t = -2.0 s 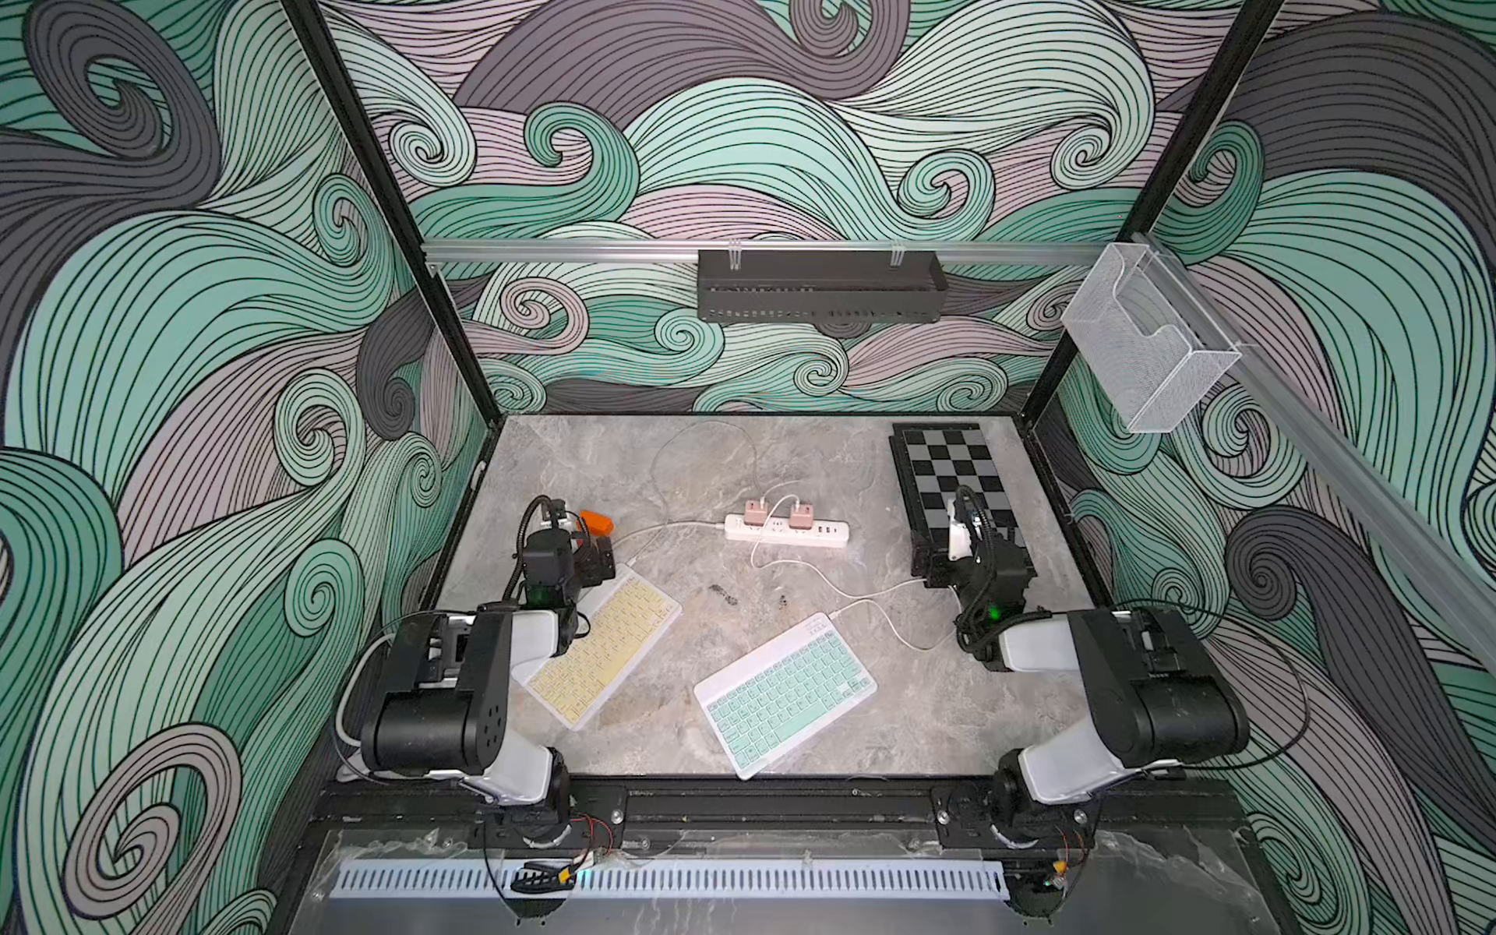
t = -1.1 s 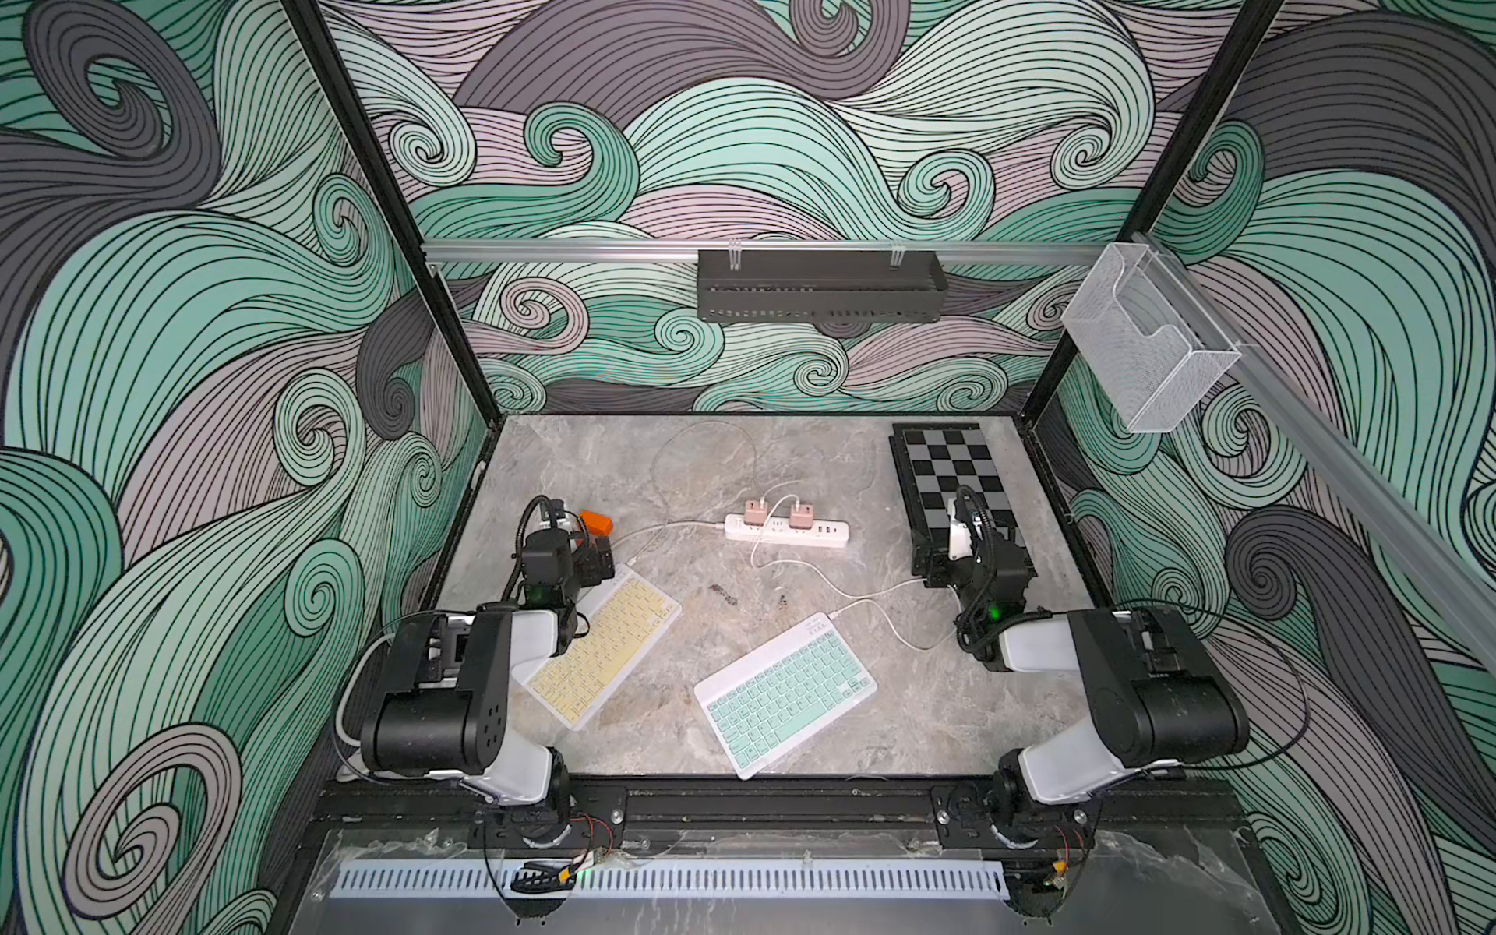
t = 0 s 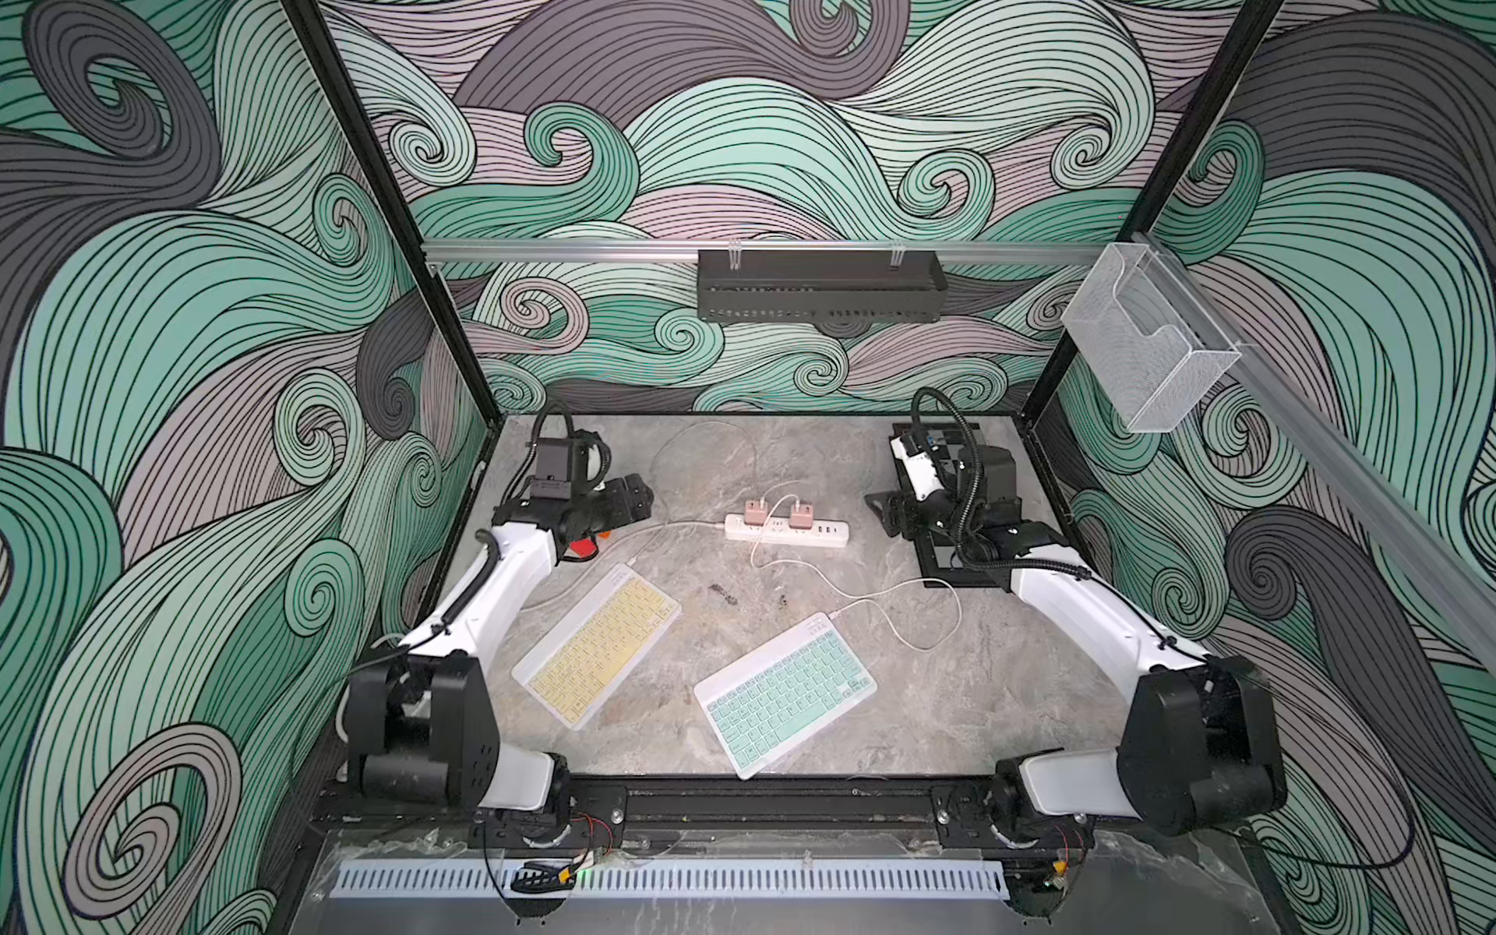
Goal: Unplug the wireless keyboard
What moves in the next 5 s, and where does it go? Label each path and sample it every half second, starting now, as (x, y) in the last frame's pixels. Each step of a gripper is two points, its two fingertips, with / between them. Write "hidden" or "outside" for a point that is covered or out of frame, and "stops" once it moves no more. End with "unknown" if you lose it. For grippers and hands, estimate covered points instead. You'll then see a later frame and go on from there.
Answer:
robot's left gripper: (606, 511)/(651, 496) (691, 515)/(730, 510) (717, 515)/(755, 512) (724, 512)/(756, 508) (728, 522)/(757, 515) (736, 518)/(757, 512) stops
robot's right gripper: (866, 496)/(901, 478) (835, 518)/(848, 489) (822, 519)/(831, 492) (821, 515)/(826, 491) (811, 527)/(814, 506) (808, 523)/(810, 503) (810, 526)/(812, 508) (811, 522)/(812, 511) stops

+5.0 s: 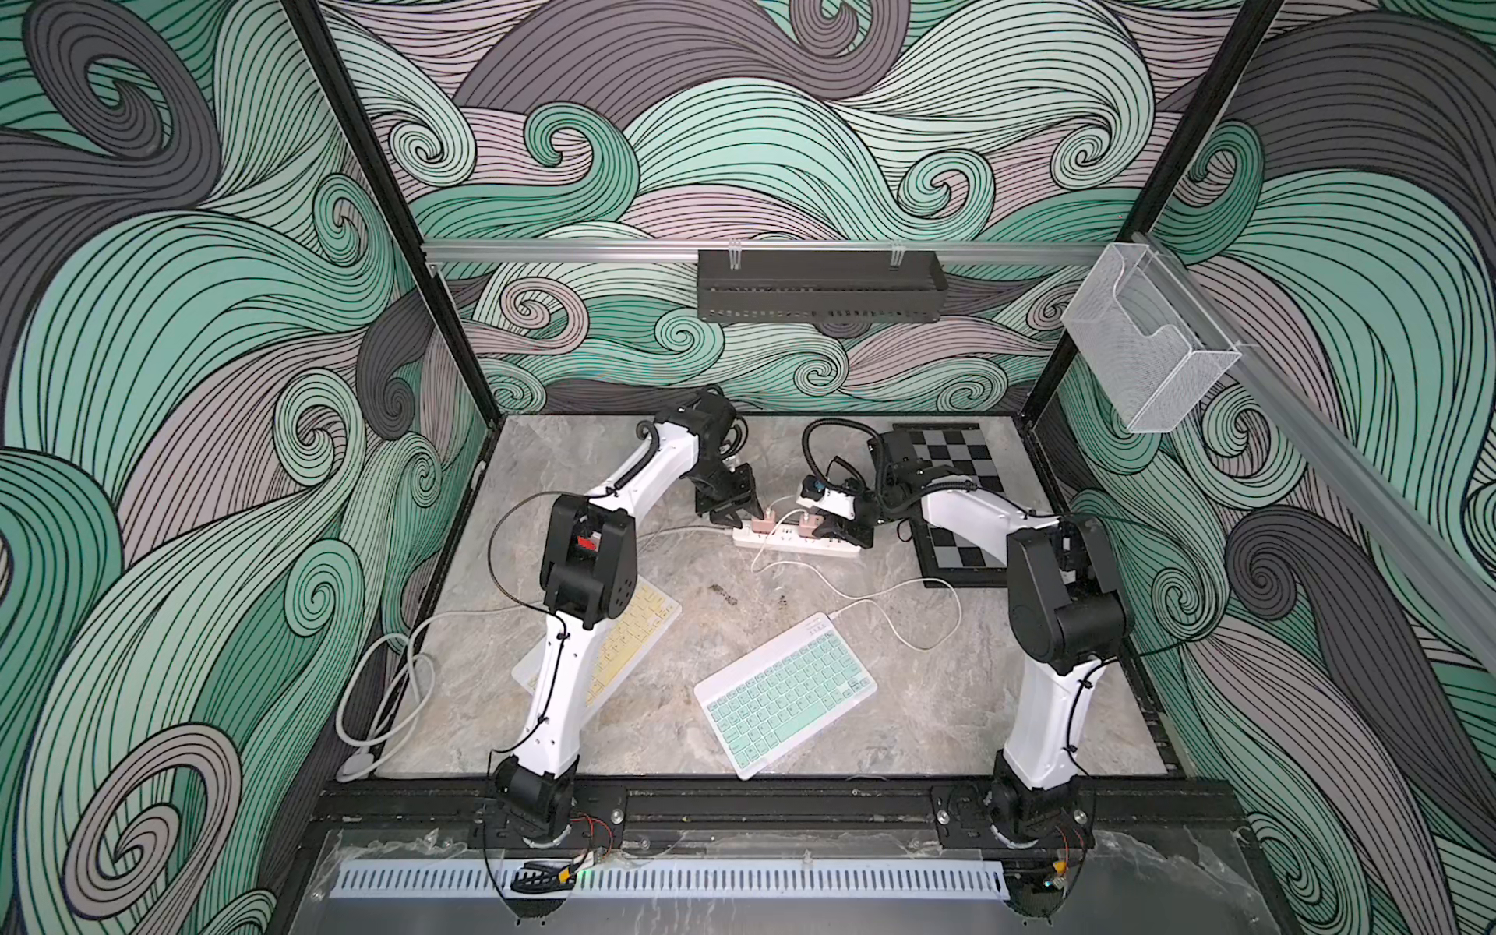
robot's left gripper: (744, 526)/(763, 518) (750, 537)/(769, 530) (753, 540)/(772, 534) (751, 539)/(771, 533) (751, 538)/(771, 532) (752, 530)/(772, 525) (748, 537)/(770, 533) (751, 554)/(772, 551) (751, 558)/(772, 555) (747, 576)/(766, 573) (754, 555)/(775, 548)
robot's right gripper: (819, 529)/(821, 516) (820, 545)/(822, 532) (822, 547)/(826, 536) (819, 545)/(823, 534) (821, 535)/(827, 526) (820, 525)/(824, 515) (820, 542)/(822, 530) (808, 552)/(810, 535) (803, 546)/(805, 535) stops

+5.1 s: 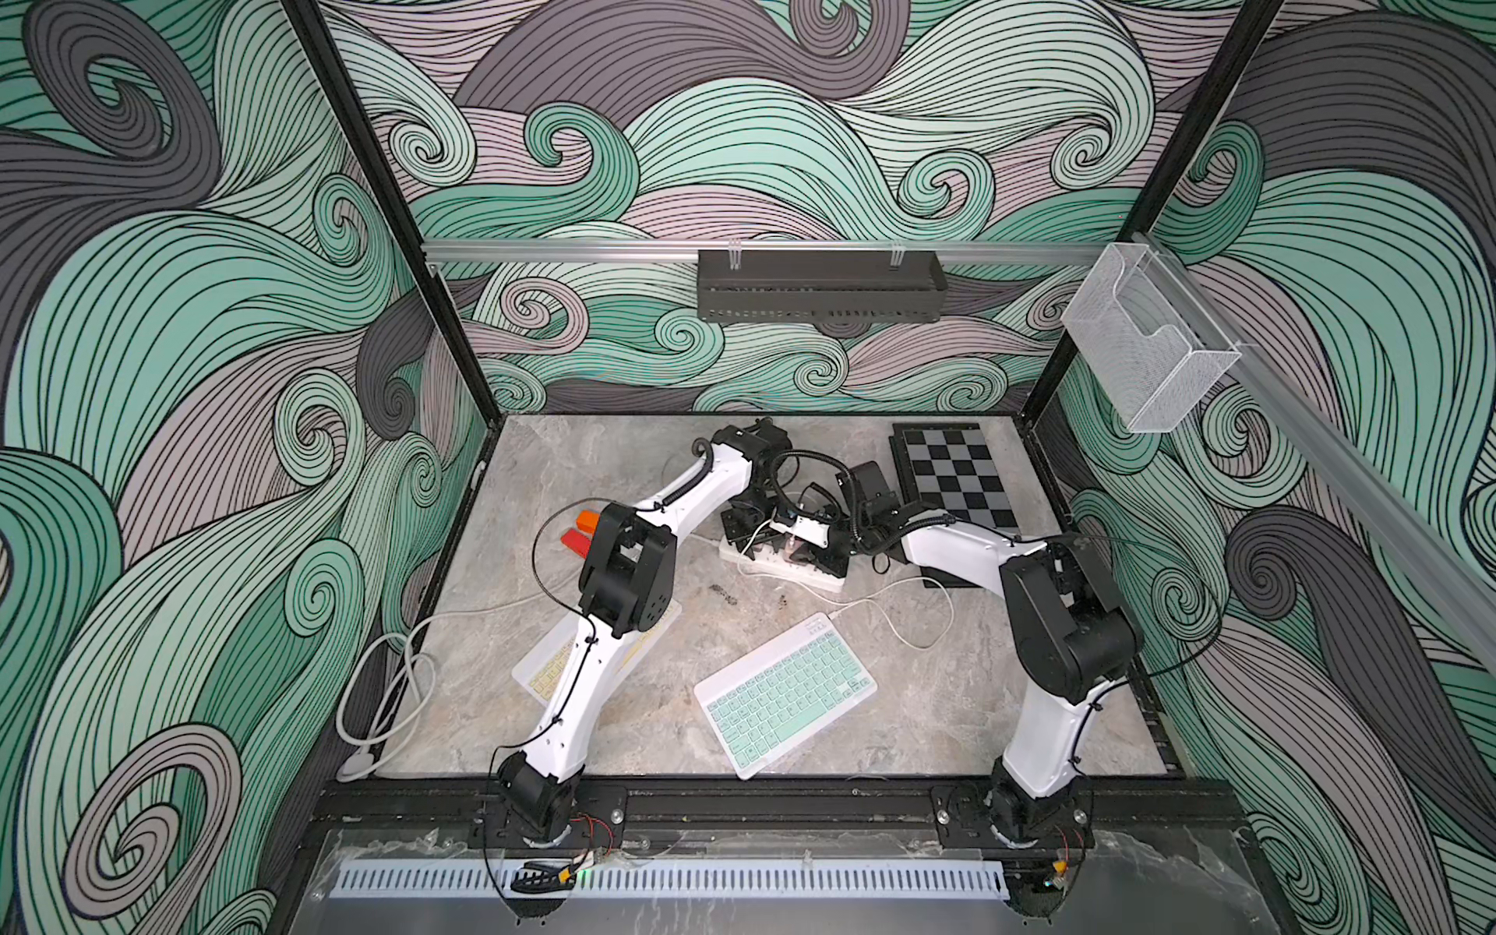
white power strip: (783, 566) (783, 566) (783, 566) (787, 562) (790, 560) (796, 559) (816, 561) (818, 559) (807, 559) stops
pink USB charger: (799, 549) (799, 549) (799, 549) (803, 546) (806, 545) (812, 544) (830, 542) (830, 535) (819, 535) (820, 529) hidden
robot's right gripper: (795, 554)/(798, 542) (796, 554)/(798, 541) (796, 553)/(798, 541) (800, 550)/(802, 538) (804, 547)/(807, 535) (806, 547)/(808, 535) (822, 545)/(826, 533) (819, 532)/(824, 522) (808, 530)/(815, 521) stops

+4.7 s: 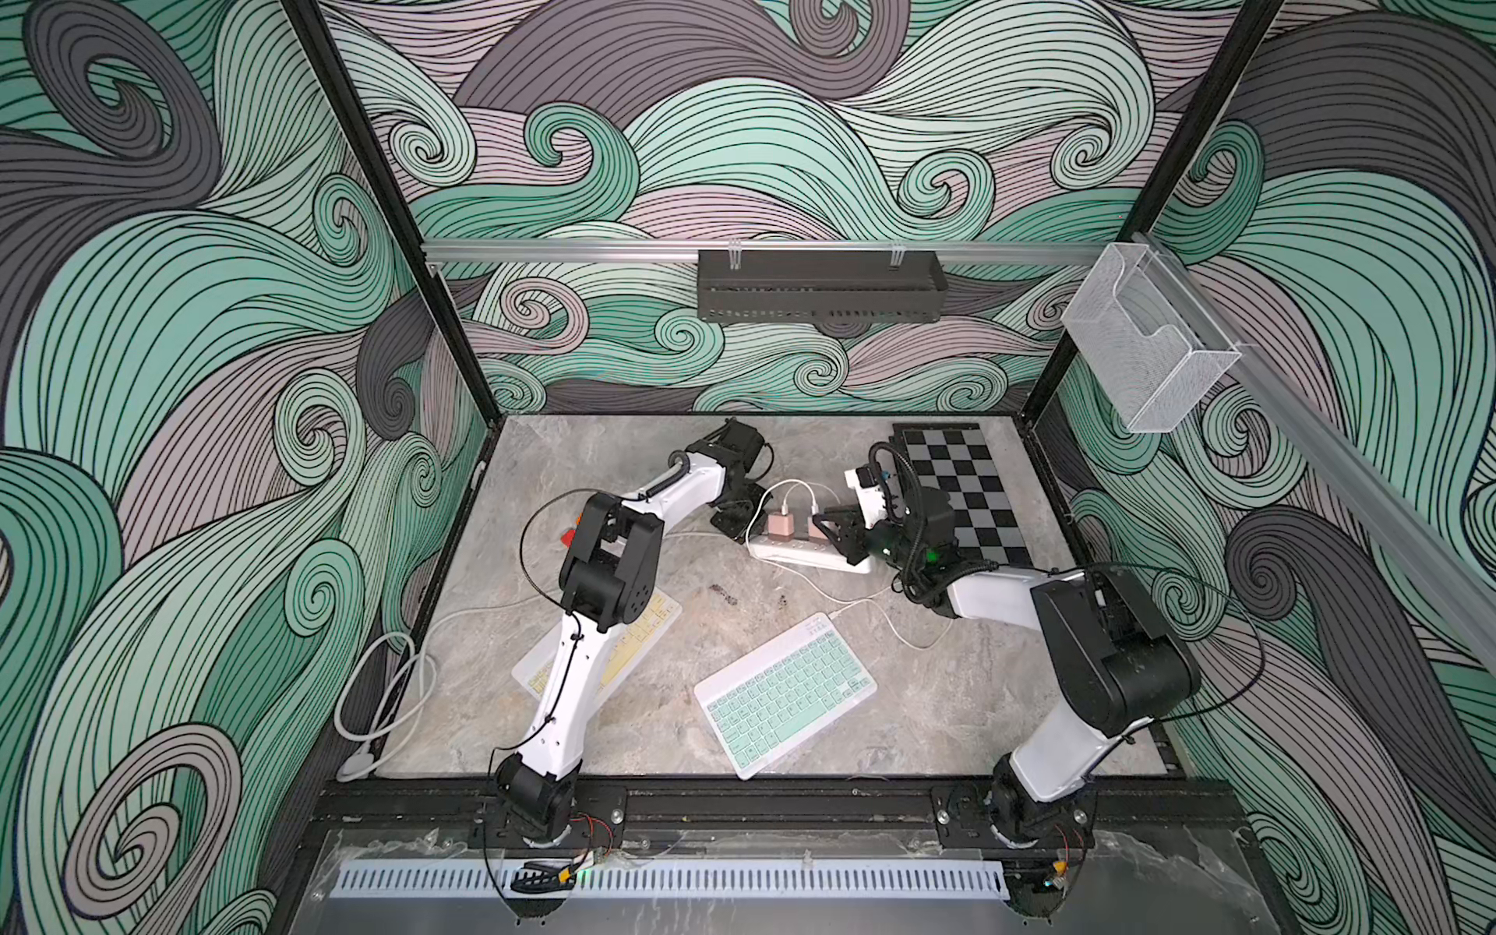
pink USB charger: (825, 528) hidden hidden hidden hidden hidden hidden hidden hidden hidden (851, 561)
white charging cable: (778, 542) (775, 542) (777, 548) (781, 552) (783, 553) (783, 554) (782, 555) (778, 559) (770, 565) (755, 576) (745, 584)
robot's left gripper: (761, 534)/(762, 532) (764, 539)/(765, 537) (769, 534)/(770, 532) (763, 489)/(767, 485) (745, 474)/(764, 472) (767, 491)/(784, 507) (781, 514)/(796, 534) (784, 525)/(785, 527) (764, 525)/(766, 526) (743, 531)/(745, 532) (719, 543)/(721, 544)
robot's right gripper: (817, 515)/(825, 510) (787, 520)/(795, 510) (805, 510)/(814, 502) (803, 546)/(809, 532) (801, 521)/(804, 504) (798, 532)/(800, 515) (797, 535)/(798, 519) (795, 534)/(797, 517) (805, 526)/(806, 511) (831, 531)/(833, 517) (845, 555)/(849, 543)

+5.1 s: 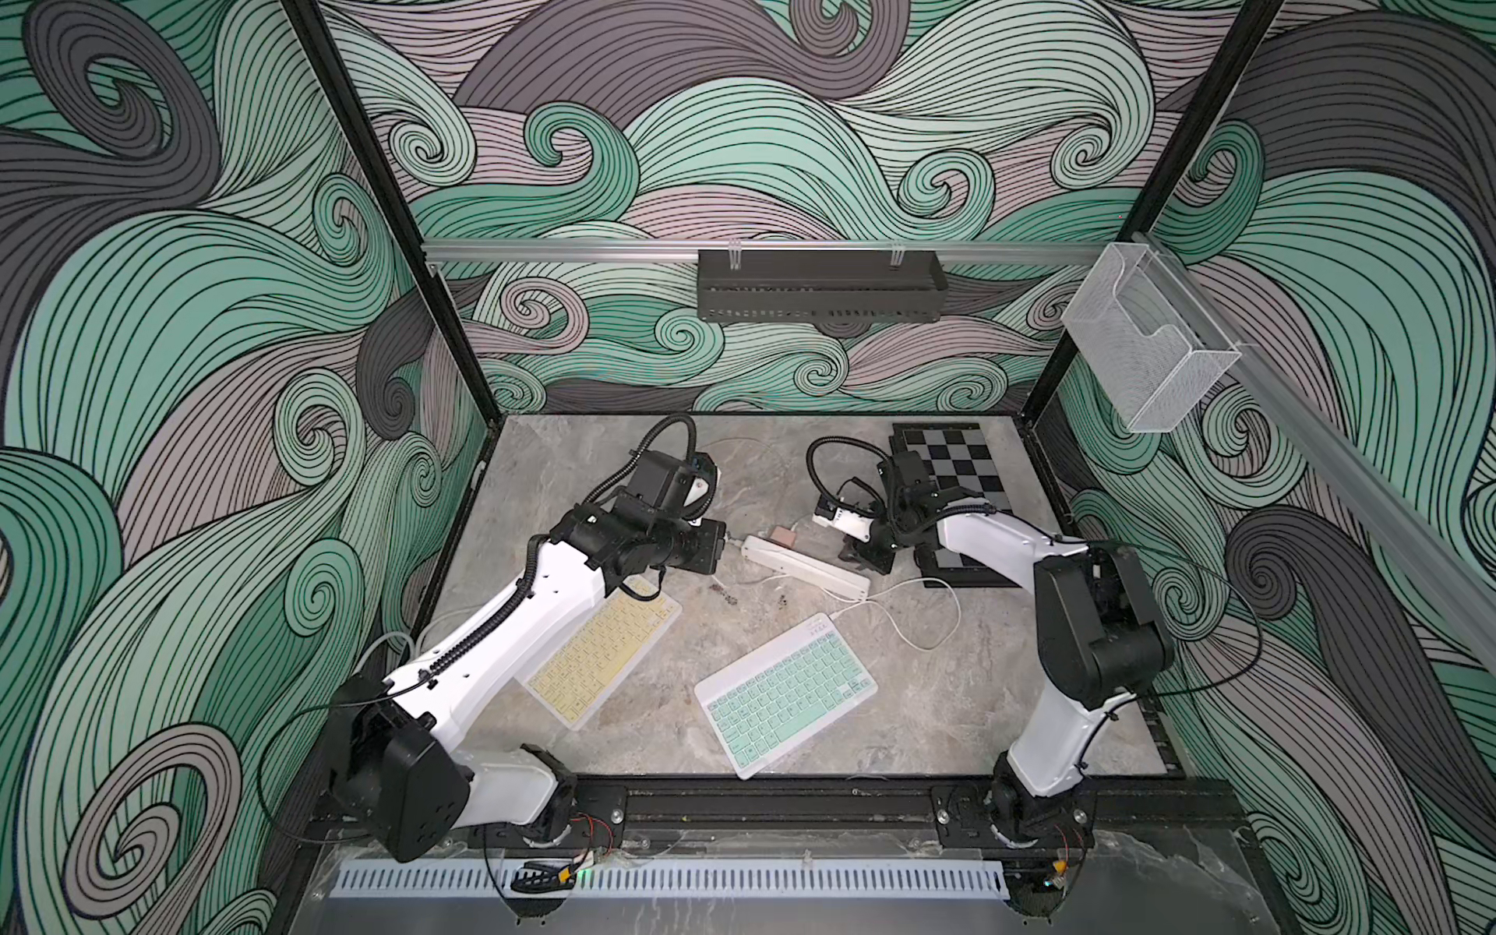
robot's left gripper: (718, 543)/(720, 544) (707, 558)/(731, 559) (681, 558)/(723, 562) (728, 595)/(760, 599) (740, 602)/(771, 606) (747, 603)/(775, 608) (748, 604)/(776, 609) (751, 607)/(778, 614) (774, 602)/(804, 611) (806, 602)/(829, 615) (812, 629)/(816, 631)
robot's right gripper: (844, 554)/(849, 541) (848, 519)/(866, 501) (862, 622)/(882, 624) (859, 618)/(880, 626) (871, 592)/(892, 605) (861, 619)/(883, 633) (877, 592)/(898, 611) (889, 586)/(889, 587) (888, 575)/(889, 575) (870, 563)/(870, 563) (861, 548)/(861, 548)

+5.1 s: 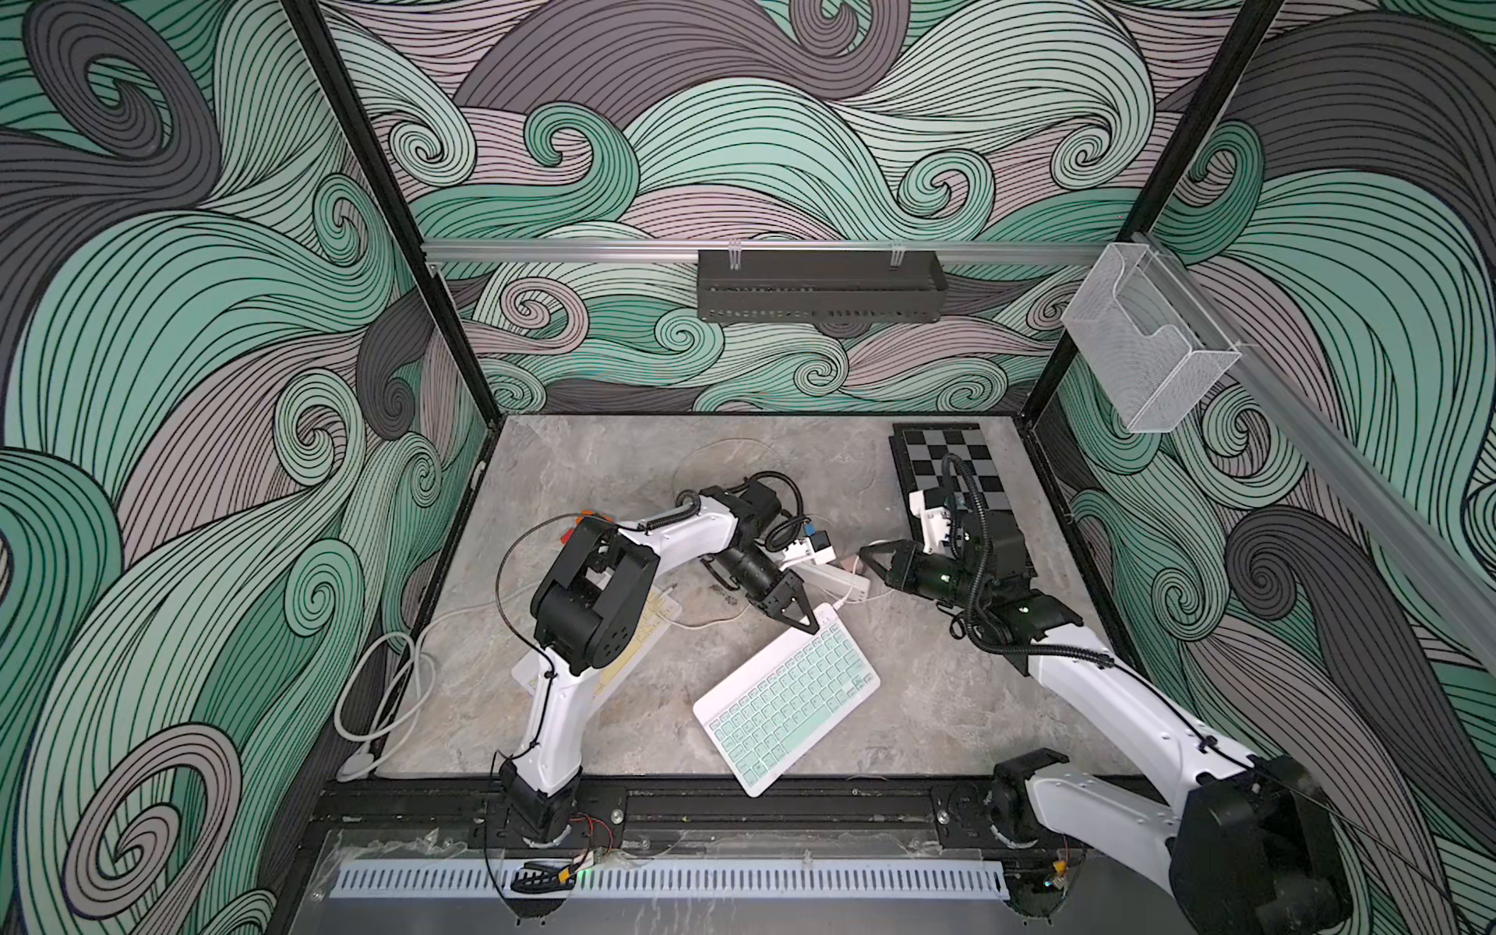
mint green wireless keyboard: (788, 699) (788, 699) (784, 685) (789, 674) (787, 672) (782, 673) (780, 670) (787, 681) stops
white charging cable: (895, 580) (893, 587) (890, 580) (888, 569) (897, 552) (909, 539) (909, 566) (911, 586) (916, 608) stops
robot's left gripper: (814, 631)/(815, 631) (813, 629)/(814, 629) (811, 619)/(812, 619) (811, 608)/(812, 609) (818, 595)/(819, 596) (804, 609)/(805, 609) (805, 602)/(807, 603) (807, 594)/(815, 598) (802, 580)/(814, 584) (738, 530)/(763, 529) (717, 530)/(745, 524)
robot's right gripper: (861, 549)/(861, 550) (840, 599)/(853, 600) (824, 595)/(830, 595) (828, 572)/(829, 573) (841, 554)/(841, 554) (884, 508)/(886, 512) (881, 557)/(897, 573) (884, 609)/(914, 620) (867, 610)/(892, 630) (839, 572)/(865, 584) (810, 566)/(826, 541)

